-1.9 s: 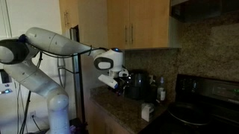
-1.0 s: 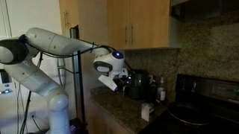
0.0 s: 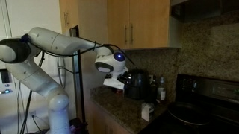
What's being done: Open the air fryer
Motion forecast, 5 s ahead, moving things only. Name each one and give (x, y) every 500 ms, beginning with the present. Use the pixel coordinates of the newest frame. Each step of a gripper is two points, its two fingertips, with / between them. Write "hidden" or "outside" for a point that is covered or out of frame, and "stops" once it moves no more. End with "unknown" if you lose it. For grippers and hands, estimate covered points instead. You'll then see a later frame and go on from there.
gripper: (119, 86)/(109, 84) (123, 81)/(113, 80) (128, 74)/(120, 75) (126, 80)/(118, 80) (120, 95)/(112, 93) (124, 92)/(116, 90) (129, 87)/(122, 85) (128, 88)/(121, 86) (127, 89)/(119, 86) (127, 90)/(119, 88) (128, 87)/(120, 85)

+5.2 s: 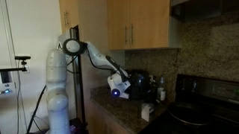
gripper: (129, 84)/(121, 83) (131, 80)/(123, 79) (132, 86)/(124, 85) (124, 88)/(117, 86) (125, 87)/(117, 85) (127, 92)/(119, 91) (133, 87)/(125, 88) (132, 88)/(123, 89) (131, 80)/(123, 80) (132, 85)/(124, 82) (127, 94)/(120, 90)

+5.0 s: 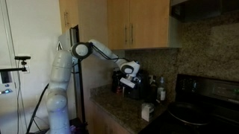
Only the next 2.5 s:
gripper: (127, 94)/(120, 90) (129, 97)/(122, 94) (134, 98)/(127, 96) (139, 88)/(131, 88) stops

